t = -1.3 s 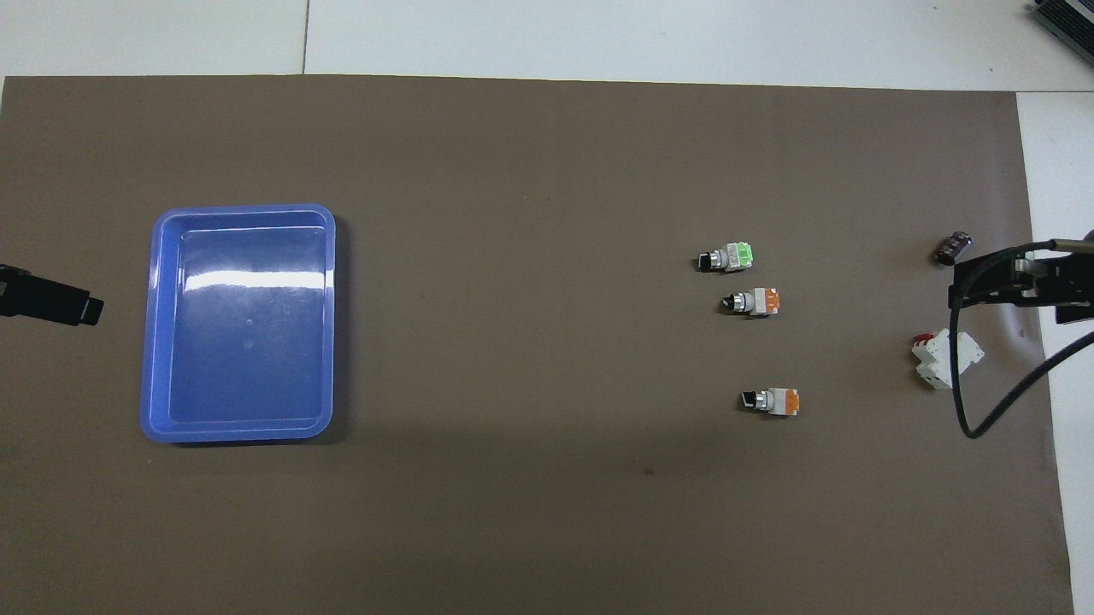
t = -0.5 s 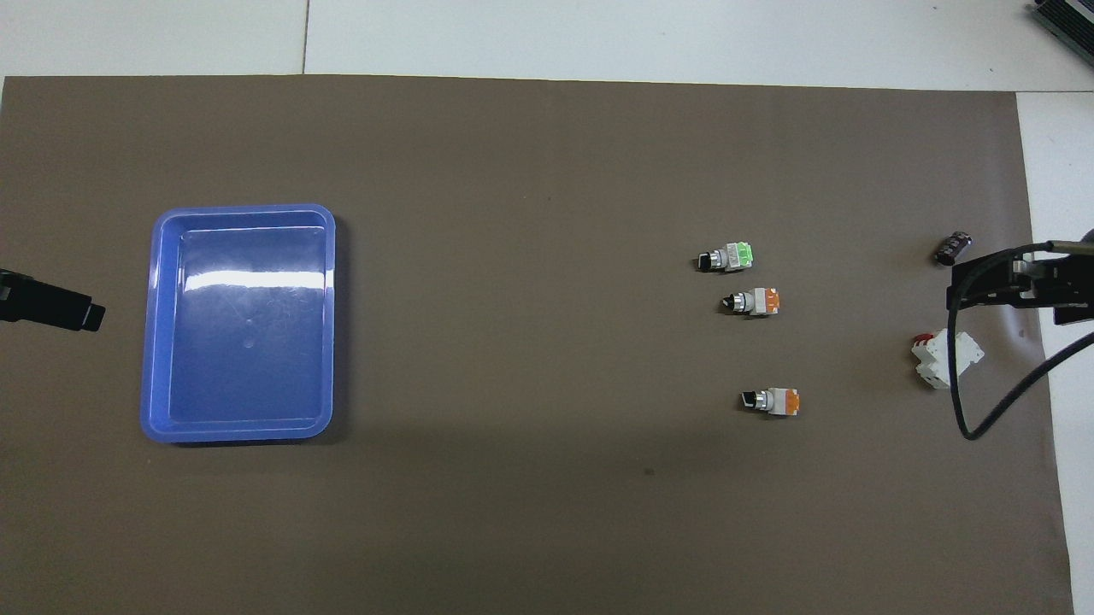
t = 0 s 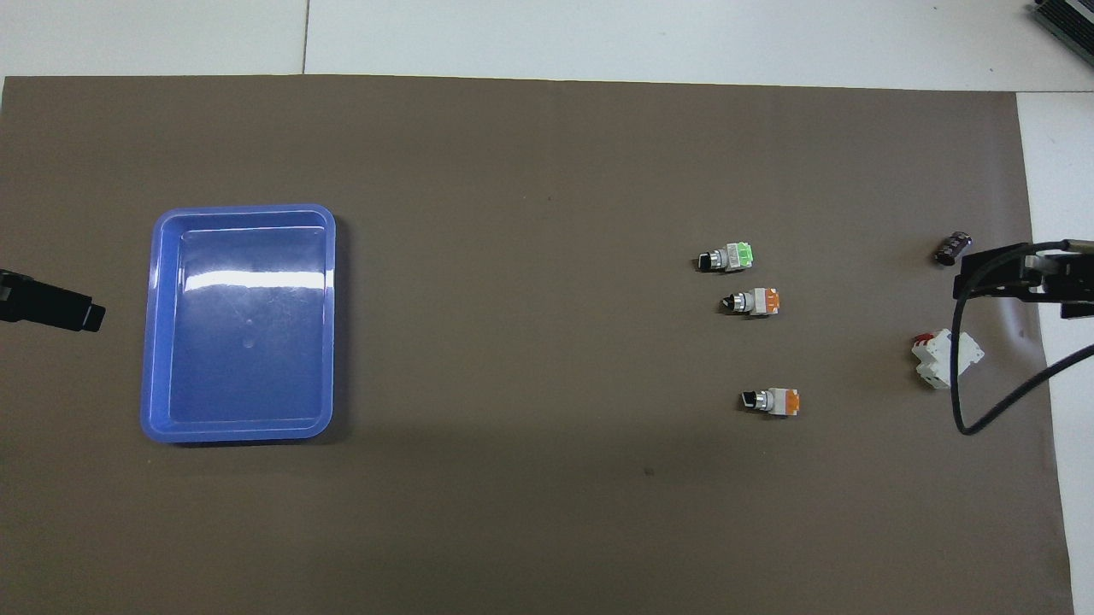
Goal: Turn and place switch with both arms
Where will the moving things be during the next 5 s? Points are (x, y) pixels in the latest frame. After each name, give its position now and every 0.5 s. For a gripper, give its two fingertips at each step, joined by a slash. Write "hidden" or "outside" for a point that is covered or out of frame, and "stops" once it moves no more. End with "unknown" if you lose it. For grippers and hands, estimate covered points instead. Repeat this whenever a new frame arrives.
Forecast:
orange-backed rotary switch: (771, 401) (771, 401) (771, 401) (771, 401) (771, 401) (772, 401) (773, 399) (774, 394) (770, 381) (740, 342) (663, 302)
robot's right gripper: (1063, 304)/(961, 286) (975, 308)/(898, 265) (847, 339)/(809, 279) (800, 396)/(784, 334) (783, 414)/(773, 354) (762, 418)/(752, 365) (782, 414)/(770, 363) (769, 401)/(762, 376) (773, 406)/(763, 381) (740, 362)/(728, 332) (647, 334)/(638, 297)

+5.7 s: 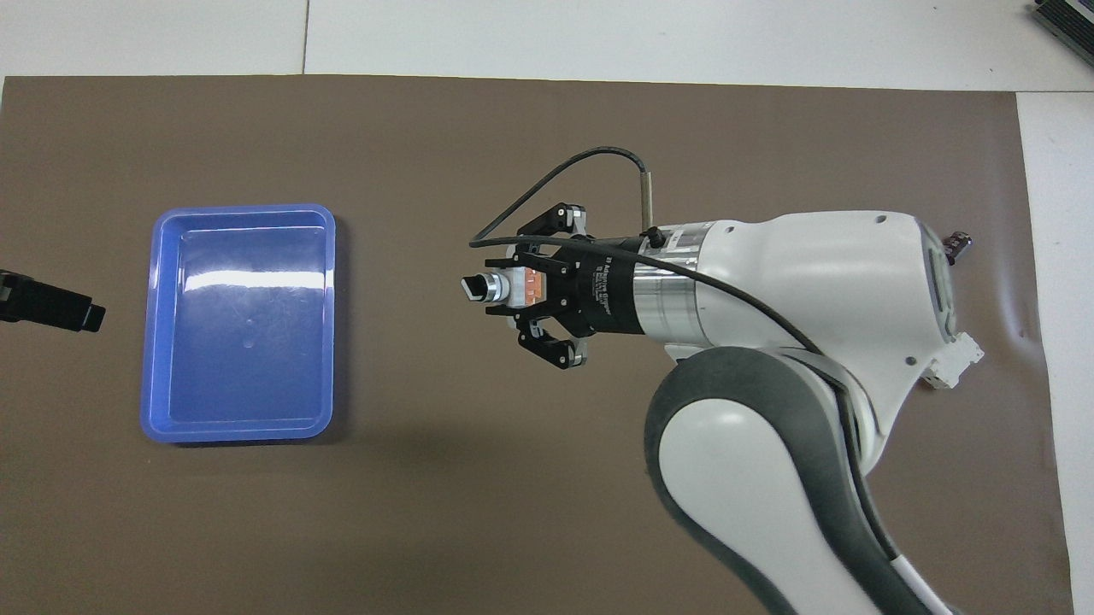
orange-backed rotary switch: (506, 287) (437, 321) (427, 330) (421, 338) stops
robot's right gripper: (495, 305)/(494, 265) (428, 337)/(426, 296) (411, 356)/(408, 315) stops

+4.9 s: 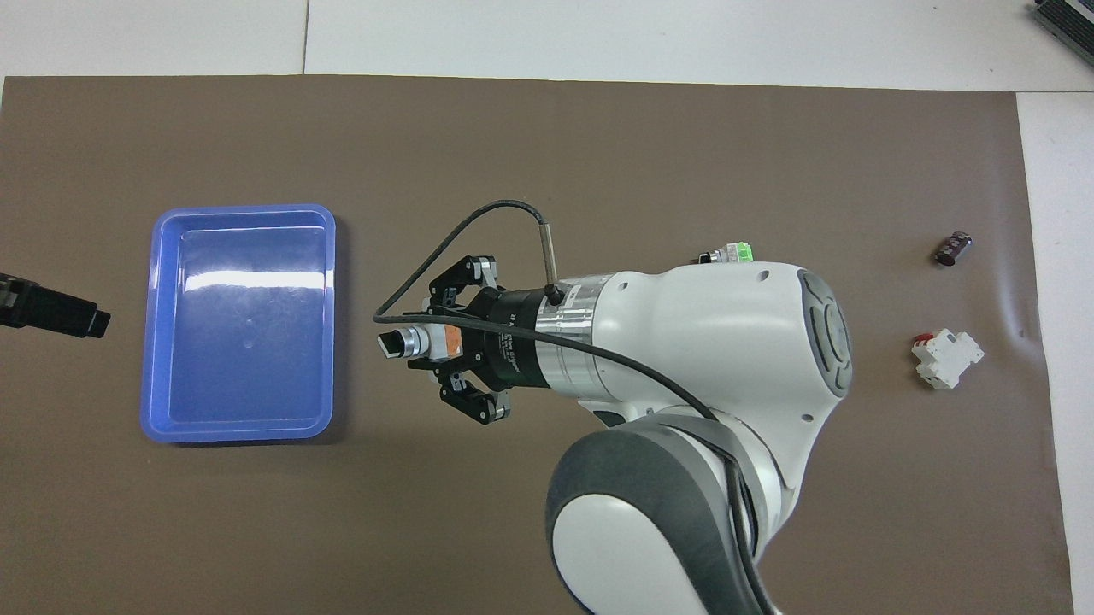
robot's left gripper: (95, 324)/outside (130, 325)/(40, 304) (210, 310)/(134, 320) (291, 280)/(248, 331) (328, 280)/(305, 328) (382, 301)/(363, 339) (382, 318)/(368, 347) (390, 328)/(380, 347) (389, 328)/(380, 347) (392, 328)/(384, 344) (393, 331)/(389, 338)

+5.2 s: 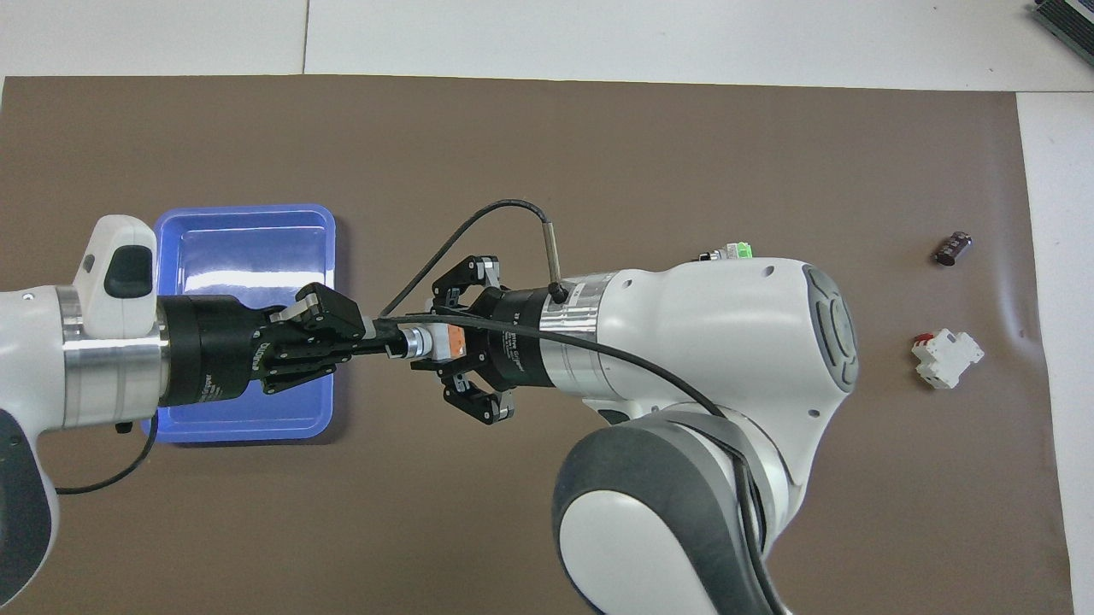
orange-backed rotary switch: (426, 340) (426, 335) (426, 333) (423, 333) (420, 336) (413, 344) (407, 352) (402, 349) (362, 339) (321, 329) (252, 326)
robot's left gripper: (392, 332)/(388, 337) (393, 324)/(388, 328) (393, 324)/(388, 326) (394, 327)/(389, 325) (395, 329)/(390, 325) (388, 343)/(383, 337) (382, 351)/(378, 343) (382, 350)/(379, 342) (346, 335)/(343, 327) (296, 329)/(293, 321) (231, 326)/(227, 318)
robot's right gripper: (417, 360)/(413, 320) (417, 353)/(413, 312) (417, 353)/(413, 312) (416, 354)/(412, 313) (415, 354)/(411, 313) (408, 364)/(403, 323) (402, 370)/(397, 329) (403, 369)/(398, 328) (439, 379)/(428, 286) (556, 334)/(523, 249) (766, 311)/(695, 266)

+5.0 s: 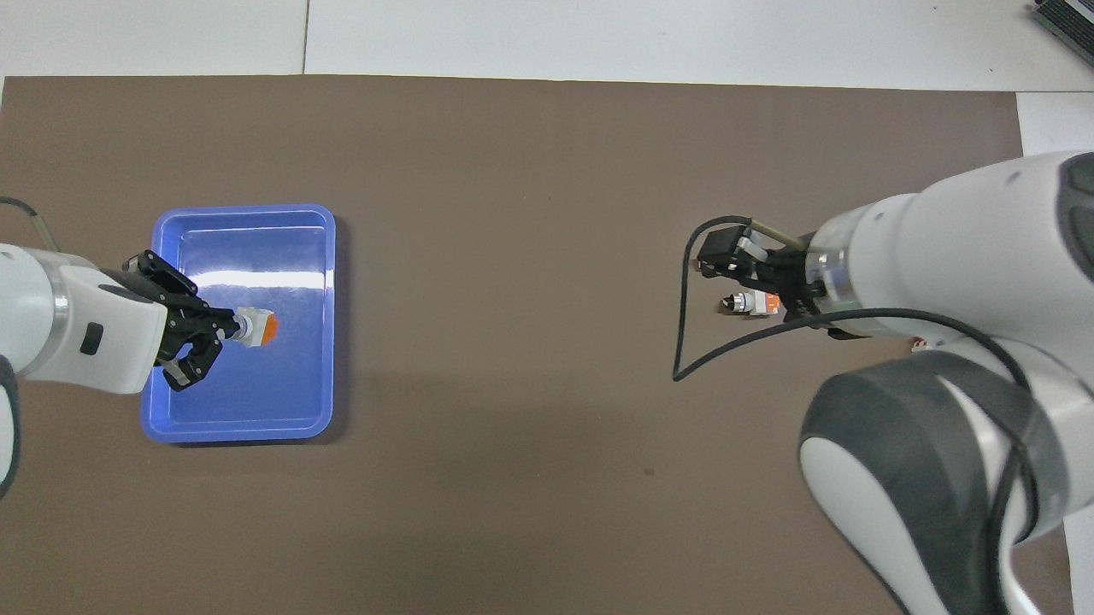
orange-backed rotary switch: (250, 326) (240, 334) (262, 345) (286, 376) stops
robot's left gripper: (229, 326)/(226, 318) (226, 331)/(223, 324) (249, 340)/(247, 334) (269, 372)/(267, 364) (266, 400)/(234, 354) (248, 349)/(182, 321) (132, 293)/(39, 265) (95, 279)/outside (105, 284)/(6, 261) (95, 292)/outside (88, 292)/outside
robot's right gripper: (776, 311)/(704, 267) (1057, 277)/(968, 259) (1069, 295)/(974, 272) (1068, 299)/(974, 277) (1057, 298)/(962, 278) stops

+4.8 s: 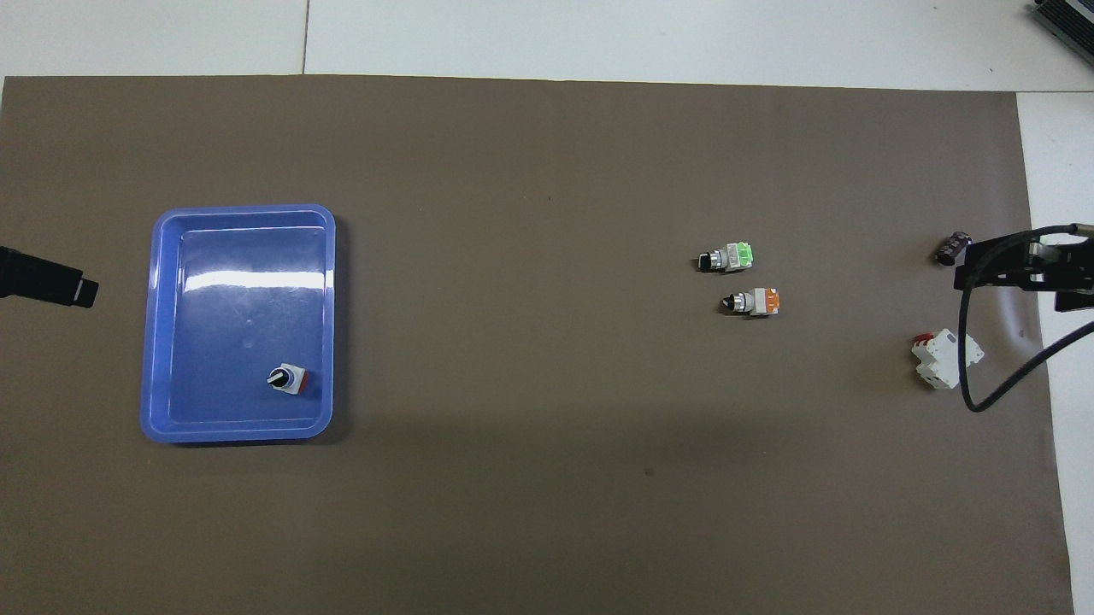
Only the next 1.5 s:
robot's left gripper: (84, 293)/outside (111, 291)/(8, 281) (85, 297)/outside (79, 301)/outside

